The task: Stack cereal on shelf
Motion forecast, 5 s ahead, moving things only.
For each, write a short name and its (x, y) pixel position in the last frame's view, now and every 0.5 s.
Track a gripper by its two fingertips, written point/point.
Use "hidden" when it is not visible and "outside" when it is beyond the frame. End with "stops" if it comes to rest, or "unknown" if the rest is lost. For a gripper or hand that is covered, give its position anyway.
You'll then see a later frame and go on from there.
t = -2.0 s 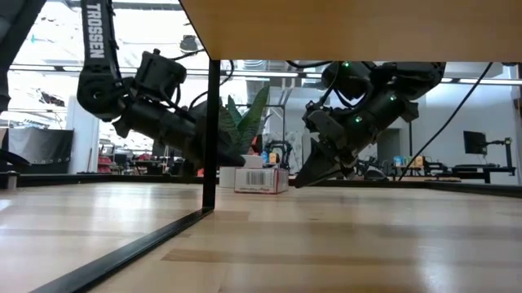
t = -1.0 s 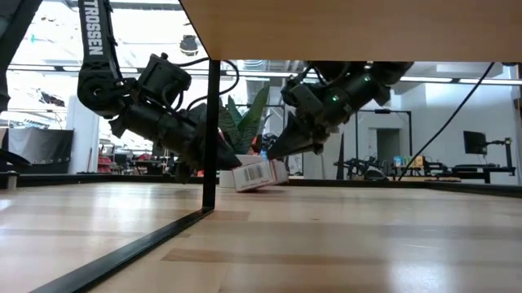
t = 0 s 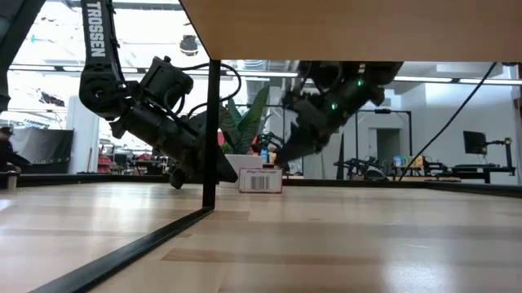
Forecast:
red Froot Loops cereal box: (261, 181) (272, 170) (269, 172) (269, 172) (271, 172) (275, 172) (280, 172) (283, 172) stops
robot's left gripper: (230, 183)/(230, 183) (231, 182)/(231, 182) (235, 177)/(235, 177) (237, 175)/(240, 171) (237, 171)/(247, 161) (256, 162)/(263, 157) (269, 173)/(275, 167) (267, 163)/(271, 159) (271, 167)/(271, 167) (289, 172)/(289, 172) (240, 169)/(240, 169)
robot's right gripper: (271, 164)/(271, 164) (287, 173)/(287, 174) (287, 165)/(287, 165) (273, 131)/(274, 132) (279, 131)/(277, 129) (281, 133)/(281, 133) (276, 131)/(287, 136) (278, 132)/(290, 135) (279, 132)/(292, 135) (283, 140)/(298, 146) (279, 138)/(297, 145)

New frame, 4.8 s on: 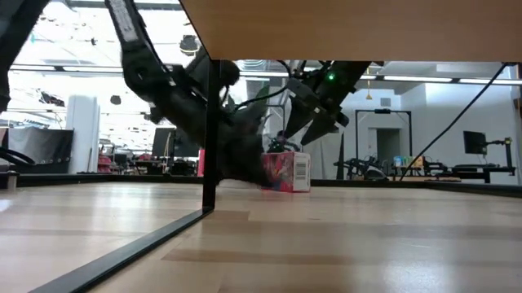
robot's left gripper: (271, 185)/(271, 185) (208, 126)/(208, 126) (184, 108)/(184, 108) (181, 111)/(181, 111) (182, 110)/(182, 110) (189, 100)/(189, 100) (195, 91)/(195, 91) (197, 86)/(197, 86) (226, 40)/(227, 31) (313, 44)/(318, 16) (363, 26)/outside
robot's right gripper: (281, 140)/(298, 146) (273, 139)/(292, 144) (269, 166)/(290, 167) (270, 159)/(279, 160) (281, 103)/(287, 107) (372, 2)/(373, 17) outside outside outside outside outside

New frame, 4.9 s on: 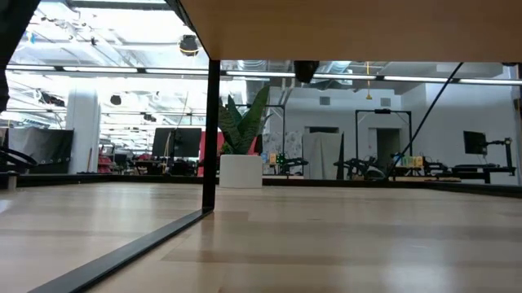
red Froot Loops cereal box: hidden hidden hidden hidden hidden (476, 128) (468, 190) stops
robot's left gripper: (357, 33)/outside (372, 12)/outside (373, 11)/outside (409, 11)/outside outside outside outside outside outside outside outside
robot's right gripper: outside outside outside outside outside outside outside outside outside outside outside/(506, 14)

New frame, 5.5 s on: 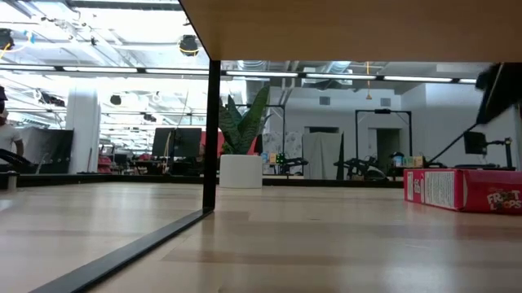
red Froot Loops cereal box: (468, 190) (468, 190) (468, 190) (430, 188) (414, 187) (414, 187) (406, 187) (393, 187) (385, 187) (383, 186) (375, 186)
robot's left gripper: outside (231, 21)/(235, 12) (226, 26)/(230, 18) (225, 29)/(229, 20) (229, 37)/(232, 28) (248, 40)/(248, 39) (251, 57)/(251, 57) (252, 57)/(252, 57) (252, 58)/(252, 58) (252, 59)/(252, 59) (250, 66)/(250, 66)
robot's right gripper: (477, 107)/(468, 121) (467, 141)/(467, 149) (444, 152)/(444, 152) (411, 171)/(411, 171) (358, 155)/(358, 155) (405, 153)/(405, 154) (410, 167)/(410, 168) (398, 171)/(398, 172) (382, 157)/(382, 157) (374, 169)/(374, 169) (386, 180)/(386, 180)

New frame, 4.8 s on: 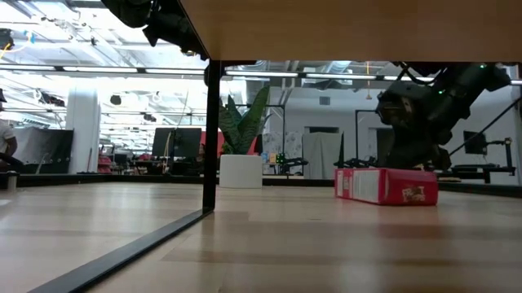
red Froot Loops cereal box: (387, 186) (357, 184) (344, 183) (361, 169) (365, 170) (365, 173) (365, 173) (381, 149) (406, 111) (432, 72) hidden
robot's left gripper: (252, 60)/(252, 60) (249, 69)/(249, 69) (253, 61)/(253, 61) (282, 91)/(282, 91) (290, 106)/(290, 106) (296, 124)/(297, 119) (291, 136)/(295, 117) (289, 144)/(293, 124) (289, 145)/(294, 125) (298, 125)/(301, 102) (314, 63)/(309, 35)
robot's right gripper: (385, 184)/(386, 185) (361, 177)/(362, 177) (346, 158)/(347, 159) (368, 184)/(369, 184) (372, 187)/(373, 188) (352, 113)/(351, 117) (358, 117)/(342, 122) (360, 162)/(341, 160) (357, 157)/(351, 157) (380, 67)/(377, 74) outside

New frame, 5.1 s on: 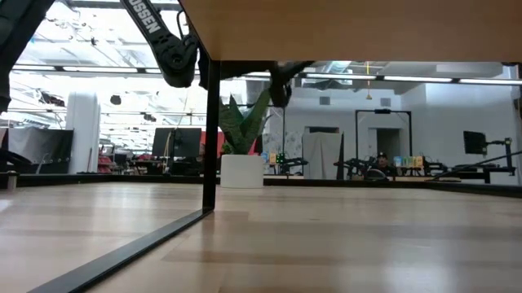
wooden shelf with black frame: (351, 90) (351, 90) (351, 90) (351, 90) (351, 90) (351, 90) (353, 89) (360, 88) stops
robot's left gripper: (316, 53)/(310, 25) (320, 14)/outside outside outside outside outside outside outside outside outside (419, 9)/outside

